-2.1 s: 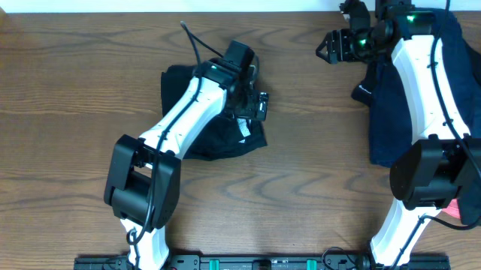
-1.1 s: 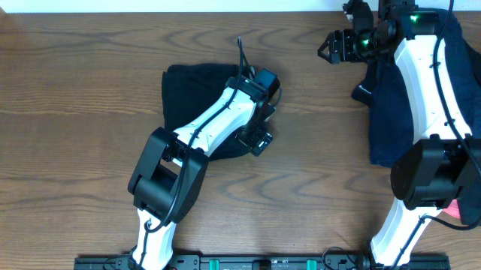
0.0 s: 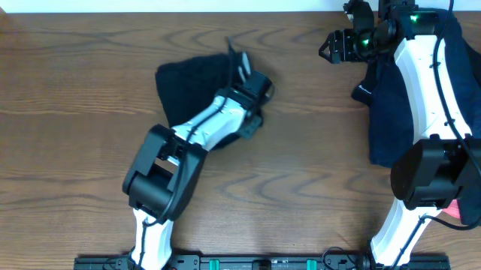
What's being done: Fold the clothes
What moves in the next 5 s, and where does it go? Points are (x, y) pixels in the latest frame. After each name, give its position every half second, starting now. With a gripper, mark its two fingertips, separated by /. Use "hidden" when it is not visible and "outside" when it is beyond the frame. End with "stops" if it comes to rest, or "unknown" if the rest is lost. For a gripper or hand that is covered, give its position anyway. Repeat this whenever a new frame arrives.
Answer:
folded black shorts: (207, 101) (148, 65) (144, 61) (143, 61) (143, 61) (143, 61) (143, 61) (139, 60) (133, 59) stops
robot's left gripper: (233, 120)/(241, 124) (182, 75)/(190, 73) (164, 48)/(170, 43) (165, 53)/(184, 43) (166, 31)/(201, 35) (120, 51)/(153, 58) (125, 71)/(157, 71) (126, 73)/(155, 62) (121, 73)/(146, 57) (113, 75)/(135, 56) (115, 77)/(131, 52)
robot's right gripper: (320, 52)/(343, 51) (321, 52)/(344, 51) (318, 52)/(341, 51) (317, 51)/(340, 50) (316, 50)/(339, 48) (312, 51)/(336, 49) stops

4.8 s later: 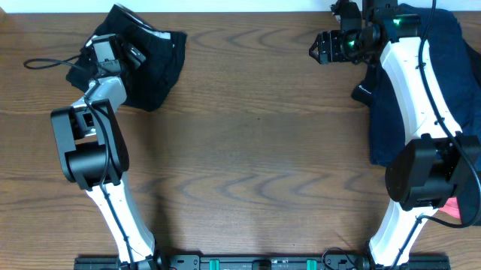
robot's left gripper: (115, 78)/(133, 54) (118, 79)/(141, 59) (119, 89)/(148, 85) (138, 107)/(139, 108) (142, 111)/(143, 111) (147, 101)/(147, 101) (156, 97)/(157, 97) (130, 93)/(157, 91) (105, 87)/(147, 80) stops
robot's right gripper: (310, 52)/(333, 50) (310, 53)/(333, 51) (310, 53)/(333, 52) (310, 54)/(333, 53) (310, 54)/(333, 53) (310, 54)/(333, 52) (310, 54)/(333, 53) (306, 52)/(338, 50) (332, 50)/(375, 39) (336, 56)/(379, 45) (346, 52)/(395, 40)

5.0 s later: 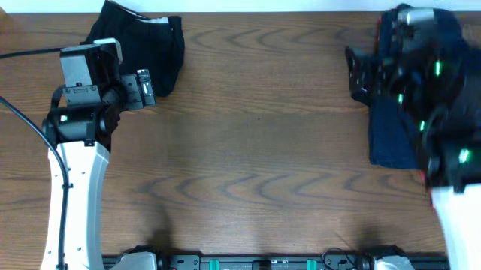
robot's left gripper: (105, 87)/(147, 80) (105, 87)/(147, 80) (105, 87)/(147, 80) (105, 87)/(147, 80) (105, 87)/(147, 80) (106, 93)/(148, 86) (115, 110)/(157, 105) (128, 142)/(166, 138) (134, 151)/(170, 148) stops
robot's right gripper: (346, 52)/(395, 40) (339, 135)/(382, 124) (336, 154)/(376, 143) stops

